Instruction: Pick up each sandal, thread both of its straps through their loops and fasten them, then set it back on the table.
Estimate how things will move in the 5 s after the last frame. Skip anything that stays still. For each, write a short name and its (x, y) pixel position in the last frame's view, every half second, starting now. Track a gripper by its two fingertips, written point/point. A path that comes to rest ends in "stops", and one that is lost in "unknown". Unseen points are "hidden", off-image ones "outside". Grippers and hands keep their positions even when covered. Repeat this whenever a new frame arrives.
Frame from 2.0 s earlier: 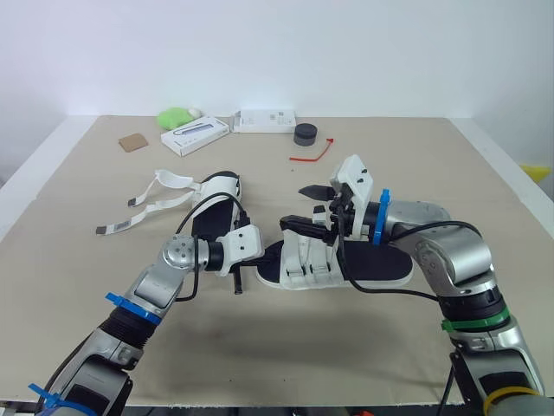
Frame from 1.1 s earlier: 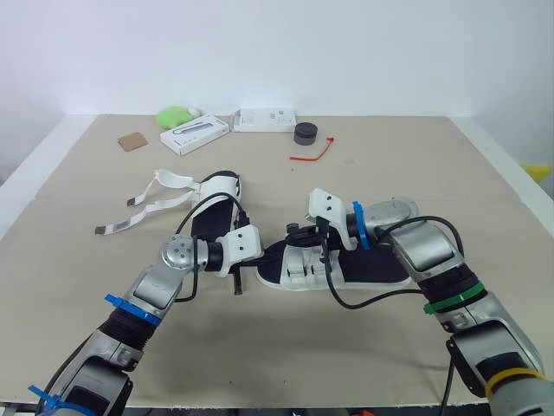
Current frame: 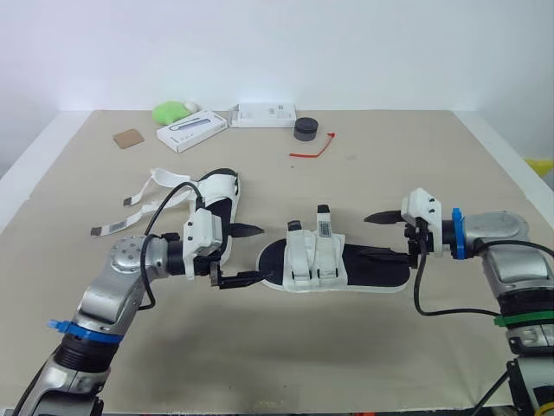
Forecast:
white sandal with black insole: (332, 263) (329, 261) (351, 249) (373, 237) (396, 224) (392, 224) (389, 224) stops
left gripper: (265, 231)/(274, 274) (258, 242)/(266, 294) (262, 241)/(270, 292) (266, 239)/(274, 290) (270, 238)/(278, 288) (268, 240)/(276, 288) (266, 241)/(274, 289) (258, 232)/(270, 276) (250, 223)/(266, 263) (232, 212)/(259, 238) (213, 201)/(253, 212)
right gripper: (363, 219)/(356, 252) (327, 227)/(338, 249) (355, 224)/(363, 242) (382, 221)/(388, 235) (409, 218)/(413, 229) (399, 218)/(407, 231) (390, 217)/(401, 234) (345, 231)/(354, 264) (299, 244)/(307, 295) (298, 237)/(303, 284) (296, 231)/(298, 273)

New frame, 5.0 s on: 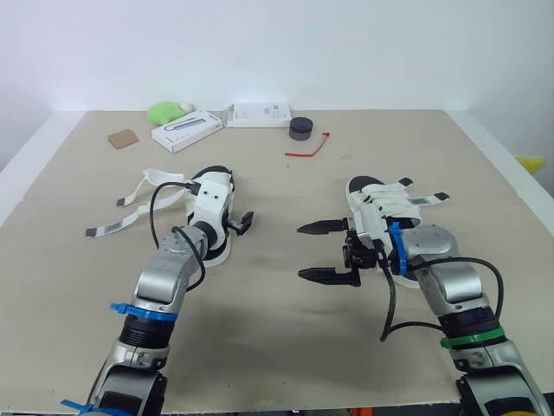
white sandal with black insole: (202, 214) (202, 214) (215, 215) (240, 274) (241, 269) (243, 265) (244, 261) stops
left gripper: (213, 201)/(253, 212) (222, 194)/(250, 198) (242, 209)/(248, 212) (249, 293)/(255, 301) (241, 281)/(246, 304) (233, 268)/(238, 306) (226, 254)/(232, 300) (221, 231)/(234, 256) (219, 219)/(236, 221) (225, 215)/(240, 196) (234, 217)/(246, 191)
right gripper: (296, 231)/(298, 273) (295, 231)/(296, 273) (293, 224)/(293, 266) (306, 230)/(306, 272) (304, 231)/(305, 267) (302, 233)/(303, 262) (300, 236)/(300, 258) (297, 248)/(297, 262) (293, 257)/(293, 264) stops

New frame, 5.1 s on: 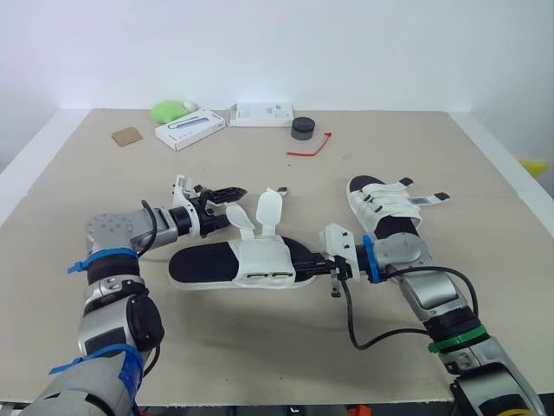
left gripper: (235, 218)/(248, 192) (235, 210)/(243, 197) (244, 199)/(248, 198) (269, 213)/(272, 214) (265, 257)/(265, 253) (259, 257)/(260, 253) (257, 258)/(258, 254) (255, 257)/(257, 250) (252, 257)/(259, 241) (249, 257)/(261, 232) (239, 255)/(251, 241)

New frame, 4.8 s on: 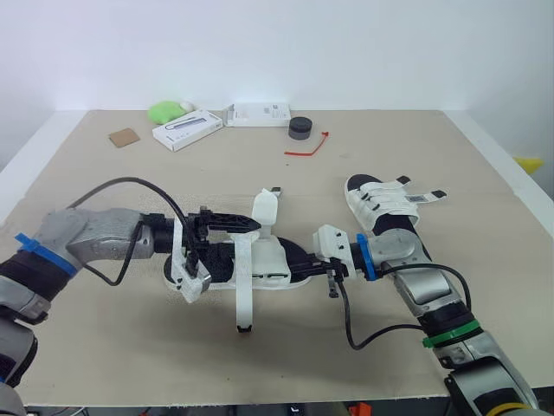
left gripper: (247, 257)/(261, 226) (228, 253)/(235, 264) (212, 266)/(214, 312) (223, 303)/(229, 341) (240, 303)/(249, 322) (241, 272)/(245, 270) (248, 247)/(251, 245) (248, 254)/(252, 251) (244, 259)/(248, 257) (246, 262)/(249, 260) (252, 275)/(255, 274)

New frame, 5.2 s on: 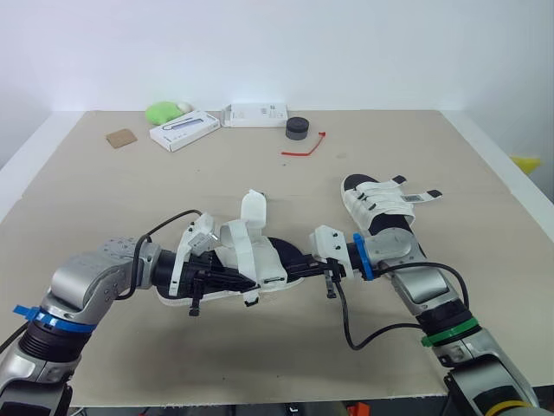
left gripper: (254, 283)/(257, 283) (248, 257)/(258, 283) (254, 253)/(260, 260) (255, 265)/(260, 265) (249, 279)/(258, 288) (229, 299)/(230, 329) (234, 304)/(238, 340) (251, 299)/(263, 329) (252, 321)/(257, 329) (248, 331)/(252, 342) (244, 328)/(245, 363)

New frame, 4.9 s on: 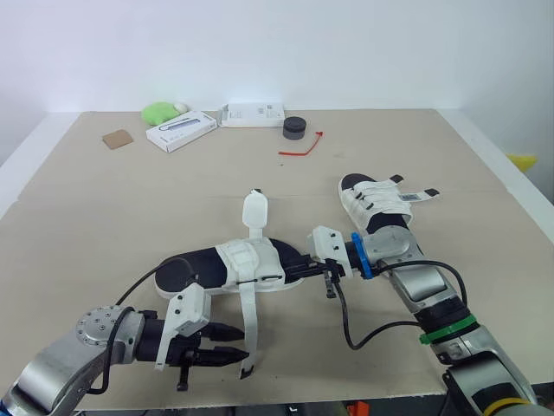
white sandal with black insole: (231, 268) (231, 268) (231, 268) (231, 266) (233, 261) stops
left gripper: (246, 335)/(250, 354) (223, 359)/(241, 309) (248, 344)/(270, 310) (257, 308)/(266, 297) (248, 253)/(251, 250) (238, 227)/(241, 224) (238, 234)/(240, 232) (230, 232)/(243, 238) (230, 206)/(243, 220) (237, 216)/(244, 225) (241, 228)/(245, 232)

